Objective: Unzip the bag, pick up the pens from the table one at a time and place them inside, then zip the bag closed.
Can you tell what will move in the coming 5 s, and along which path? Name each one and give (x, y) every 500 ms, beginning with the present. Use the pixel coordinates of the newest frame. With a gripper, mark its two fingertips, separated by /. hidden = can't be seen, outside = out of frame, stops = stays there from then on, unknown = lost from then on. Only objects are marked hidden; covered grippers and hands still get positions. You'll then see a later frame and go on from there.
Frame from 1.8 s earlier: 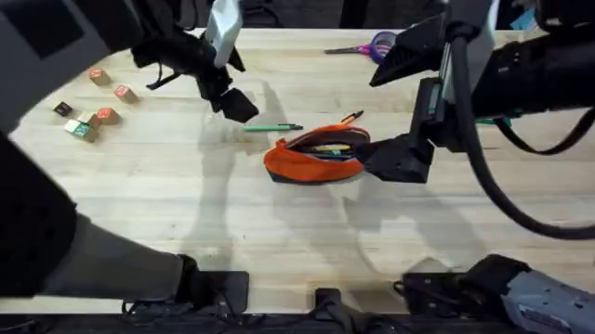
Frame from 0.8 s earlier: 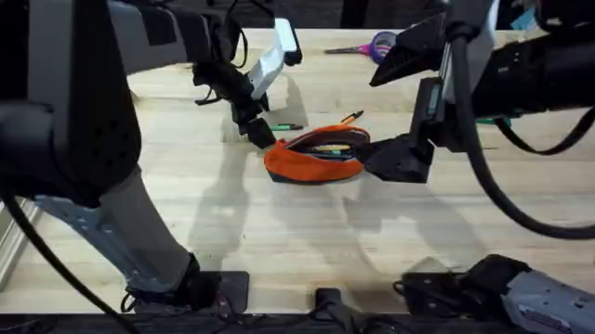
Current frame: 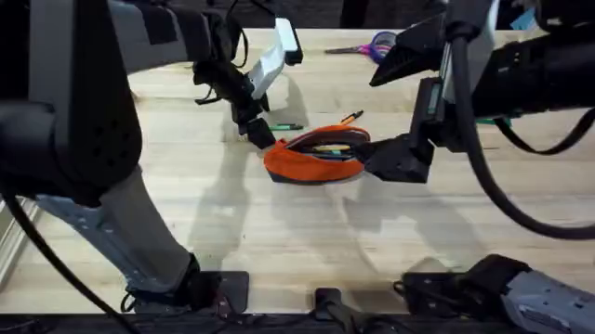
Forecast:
green pen: (273, 128) (273, 127) (273, 127) (274, 114) (277, 93) (313, 99) (350, 121) (345, 137) (328, 147) hidden (325, 148)
robot's left gripper: (271, 110)/(278, 139) (275, 125)/(275, 126) (275, 125)/(275, 126) (269, 112)/(269, 112) (270, 89)/(270, 89) (311, 96)/(311, 96) (350, 117)/(350, 117) (348, 130)/(348, 130) (330, 144)/(330, 145) (322, 150)/(323, 150) (311, 137)/(336, 168)
robot's right gripper: (351, 145)/(369, 83) (351, 145)/(369, 83) (351, 145)/(369, 83) (352, 144)/(369, 83) (354, 141)/(373, 81) (378, 140)/(404, 66) (400, 160)/(427, 84) (404, 162)/(432, 86) stops

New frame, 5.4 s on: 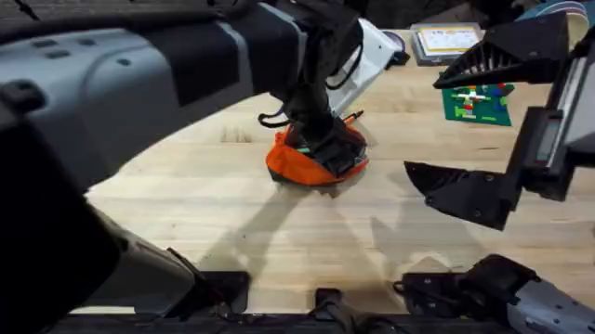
robot's left gripper: (310, 133)/(335, 164) (286, 95)/(319, 125) (276, 91)/(311, 120) stops
robot's right gripper: (404, 161)/(433, 85) (414, 133)/(454, 71) (403, 90)/(430, 33) (388, 107)/(386, 56) (369, 114)/(366, 72) (359, 116)/(358, 79) (353, 131)/(352, 99) (352, 138)/(350, 107) (352, 138)/(350, 107) (350, 122)/(350, 122) (352, 122)/(351, 122)

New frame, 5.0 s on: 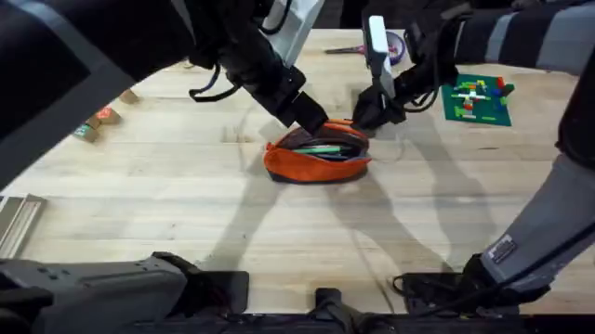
orange pen: (337, 122) (360, 114) (383, 106) (385, 120) (375, 136) (351, 141) (324, 145) (322, 150) (322, 154) stops
robot's left gripper: (277, 90)/(311, 119) (277, 90)/(311, 119) (274, 89)/(309, 118) (249, 81)/(275, 118) (234, 73)/(249, 115) (245, 84)/(251, 129) (247, 84)/(251, 130) (247, 83)/(251, 129) (243, 88)/(246, 133) (221, 95)/(223, 142) (209, 96)/(213, 143)
robot's right gripper: (352, 122)/(351, 122) (372, 113)/(372, 113) (399, 106)/(399, 106) (411, 121)/(411, 121) (397, 138)/(397, 137) (374, 137)/(373, 137) (327, 142)/(327, 142) (325, 168)/(319, 135) (333, 178)/(325, 142) (342, 167)/(332, 126) (334, 146)/(330, 100)

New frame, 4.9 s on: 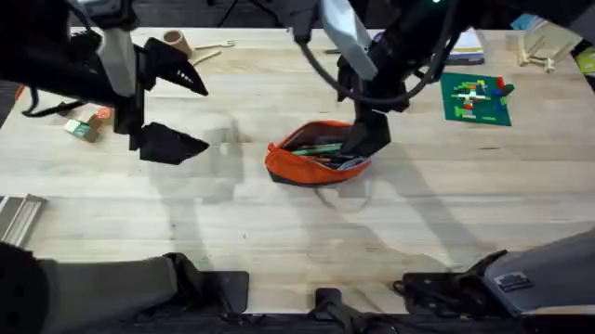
robot's left gripper: (207, 92)/(211, 140) (216, 108)/(219, 153) (223, 120)/(227, 163) stops
robot's right gripper: (338, 145)/(335, 100) (313, 152)/(312, 103) (297, 169)/(294, 117) (265, 148)/(285, 103) (254, 138)/(285, 100) (244, 141)/(275, 110) (245, 148)/(274, 120) (251, 153)/(279, 126) (262, 156)/(279, 140) (268, 147)/(268, 147) (268, 143)/(268, 142)

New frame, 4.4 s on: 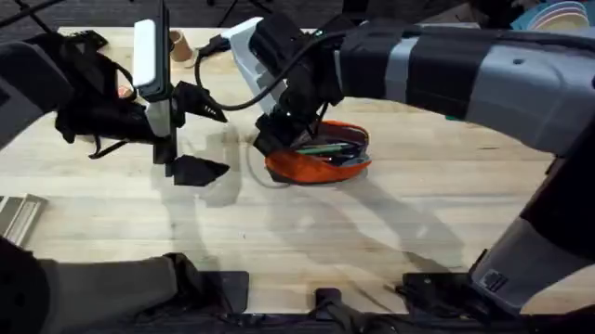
robot's left gripper: (226, 120)/(230, 163) (226, 120)/(230, 163) (227, 121)/(231, 164) (229, 123)/(233, 166) (252, 121)/(253, 166) (268, 125)/(268, 164) (269, 121)/(270, 160) (270, 113)/(272, 153) (286, 117)/(285, 159) (288, 131)/(288, 132) (290, 133)/(290, 133)
robot's right gripper: (267, 148)/(269, 146) (267, 145)/(268, 145) (270, 131)/(270, 131) (270, 130)/(270, 130) (271, 124)/(271, 124) (271, 125)/(271, 125) (273, 120)/(273, 120) (273, 121)/(273, 121) (273, 122)/(274, 121) (274, 122)/(274, 122) (284, 124)/(285, 124)

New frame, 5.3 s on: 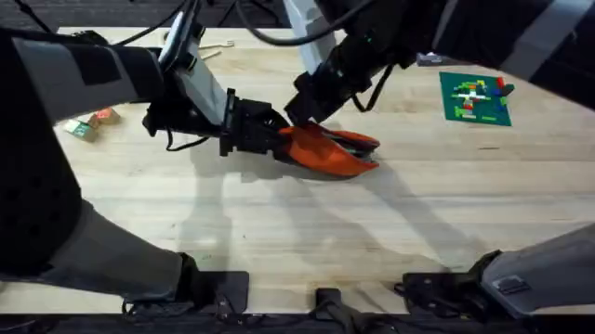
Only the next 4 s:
orange zippered pencil bag: (325, 151) (327, 148) (328, 148) (328, 144) (329, 144) (329, 145) (336, 150) (343, 155) (343, 155)
robot's left gripper: (291, 133)/(291, 133) (291, 131)/(291, 131) (291, 133)/(291, 133) (290, 133)/(290, 134) (277, 87)/(278, 126) stops
robot's right gripper: (299, 118)/(299, 118) (324, 112)/(324, 112) (336, 122)/(336, 122) (383, 120)/(383, 120) (395, 136)/(395, 136) stops

